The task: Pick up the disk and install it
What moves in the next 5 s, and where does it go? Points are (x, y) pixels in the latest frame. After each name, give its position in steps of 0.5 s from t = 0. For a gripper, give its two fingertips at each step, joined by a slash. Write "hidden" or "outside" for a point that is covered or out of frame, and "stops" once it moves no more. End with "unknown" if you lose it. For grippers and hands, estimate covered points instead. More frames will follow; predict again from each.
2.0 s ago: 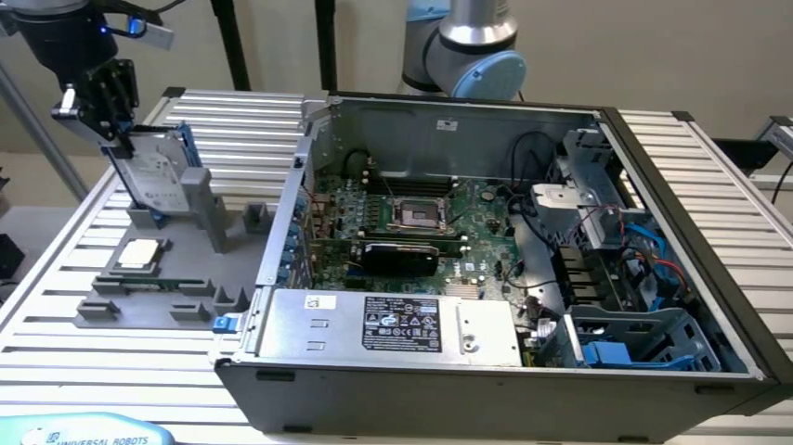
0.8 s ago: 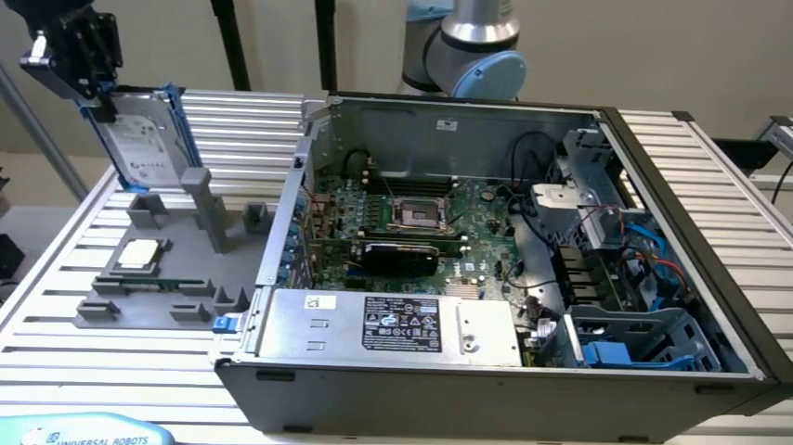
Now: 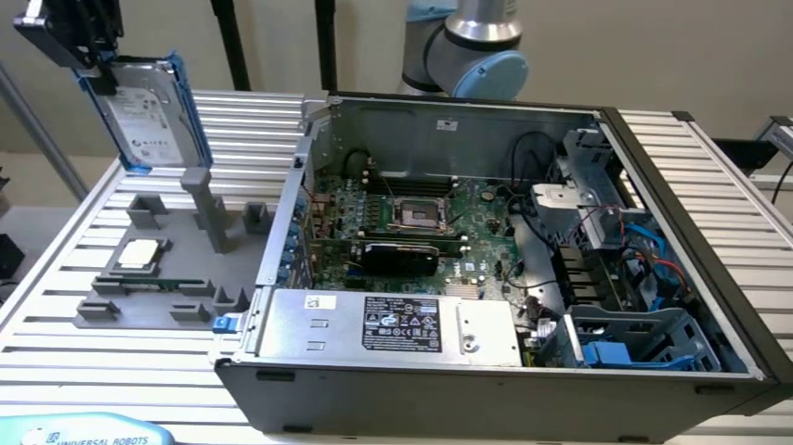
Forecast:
hard disk in blue caddy: (147, 115) (159, 98) (171, 80) (186, 63) (202, 53) (221, 46) (241, 41) (262, 43) (283, 44) (305, 46) (327, 49)
black two-finger gripper: (105, 94)/(109, 88) (117, 75)/(121, 69) (129, 56)/(133, 51) (143, 37)/(147, 32) (159, 26)/(163, 21) (178, 17)/(182, 12) (199, 12)/(203, 7) (223, 13)/(226, 8) (246, 15)/(249, 10) (269, 18)/(271, 13) (292, 22)/(294, 16)

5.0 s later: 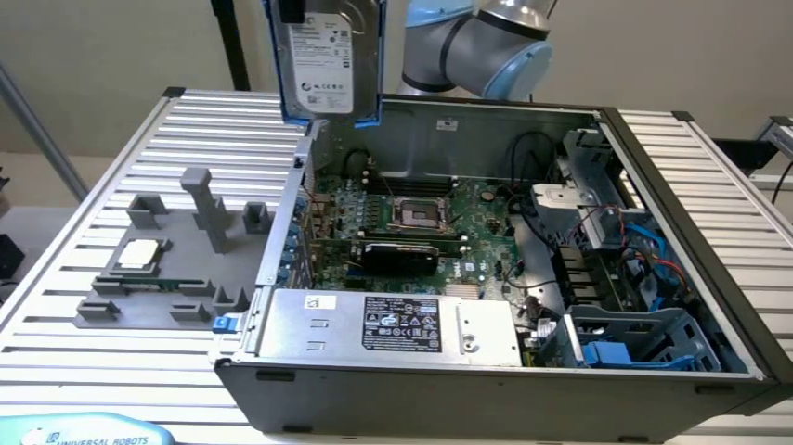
hard disk in blue caddy: (327, 49) (350, 54) (373, 58) (396, 62) (419, 68) (441, 73) (462, 80) (479, 88) (496, 96) (512, 105) (528, 114)
black two-finger gripper: (292, 22)/(294, 16) (316, 26)/(318, 20) (341, 30)/(342, 23) (365, 33)/(365, 27) (389, 39)/(389, 32) (412, 45)/(412, 38) (434, 51)/(433, 44) (451, 60)/(449, 52) (467, 68)/(465, 61) (483, 78)/(481, 70) (499, 89)/(497, 80)

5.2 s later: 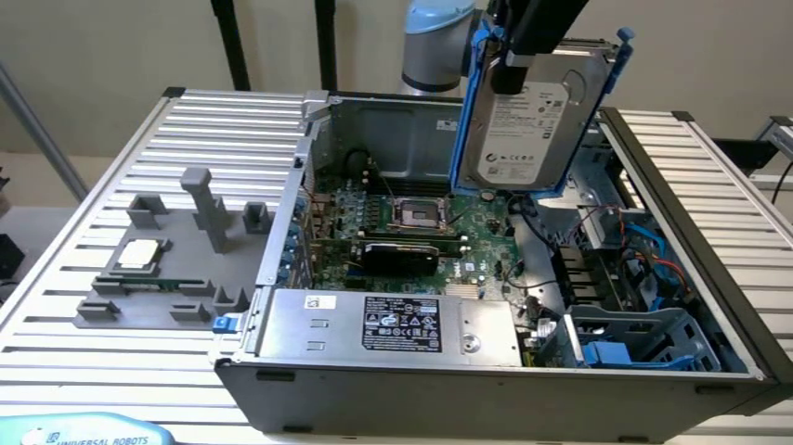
hard disk in blue caddy: (534, 117) (552, 129) (568, 142) (584, 157) (600, 173) (618, 192) (638, 211) (659, 231) (676, 240) (693, 250) (698, 254)
black two-finger gripper: (506, 93)/(503, 84) (524, 104)/(521, 95) (541, 117)/(537, 108) (556, 134)/(552, 124) (571, 152)/(567, 141) (590, 174)/(585, 162) (612, 197)/(606, 184) (636, 220)/(629, 206) (658, 231)/(651, 218) (680, 242)/(673, 229) (689, 247)/(681, 232)

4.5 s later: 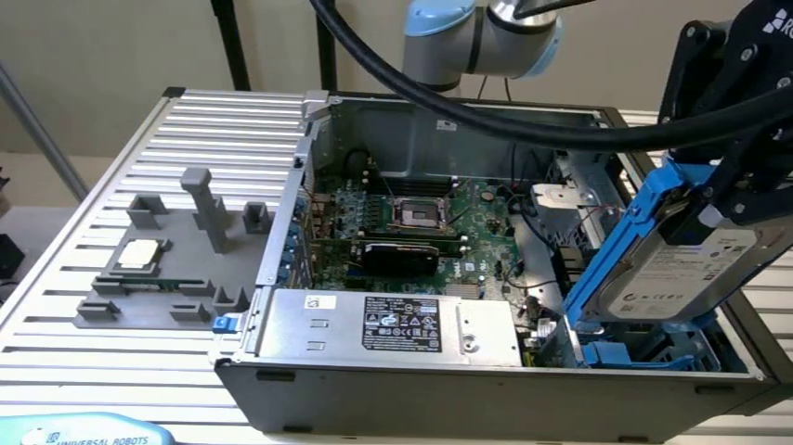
hard disk in blue caddy: (693, 250) (698, 254) (703, 258) (704, 260) (699, 257) (695, 259) (693, 260) (690, 262) stops
black two-finger gripper: (680, 242)/(673, 229) (689, 247)/(681, 232) (697, 251)/(689, 236) (700, 252)/(691, 238) (694, 250)/(685, 236) (690, 251)/(682, 238) (688, 253)/(679, 239) stops

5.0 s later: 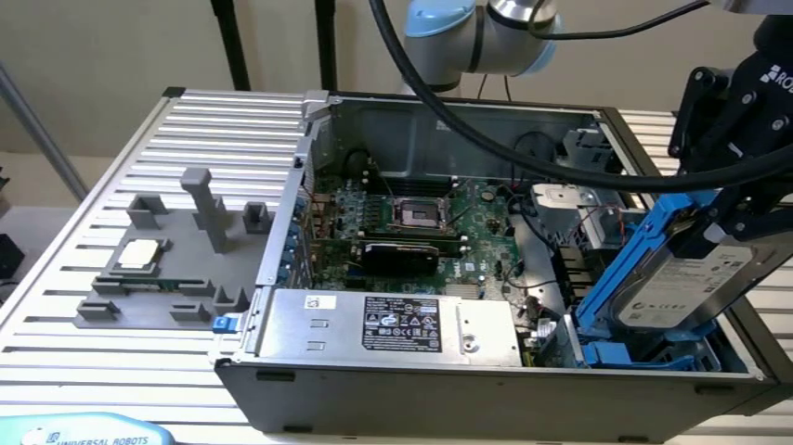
hard disk in blue caddy: (689, 266) (685, 271) (681, 277) (677, 282) (672, 286) (668, 291) (665, 295) (663, 297) (660, 298) stops
black two-finger gripper: (686, 257)/(678, 244) (683, 261)/(674, 247) (678, 265)/(670, 252) (674, 271)/(665, 257) (670, 276)/(661, 262) (666, 281)/(657, 268) (663, 287)/(654, 273) (660, 288)/(651, 274) (657, 289)/(649, 275) (654, 290)/(646, 276) (650, 290)/(643, 277)

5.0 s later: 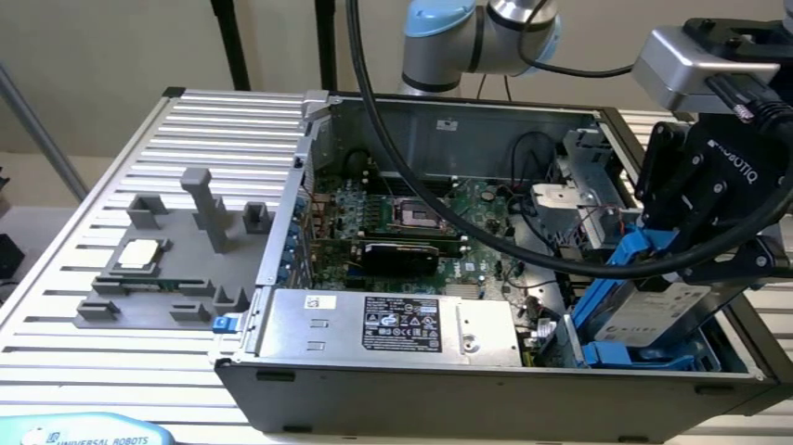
hard disk in blue caddy: (655, 300) (629, 334) (603, 368) stops
black two-finger gripper: (650, 290)/(643, 277) (654, 294)/(634, 269) (657, 297)/(624, 261) (659, 296)/(627, 261) (662, 295)/(629, 260) (665, 295)/(632, 260) (668, 294)/(634, 260) (668, 294)/(634, 260) (668, 294)/(634, 260) (672, 293)/(649, 256) (675, 293)/(663, 253)

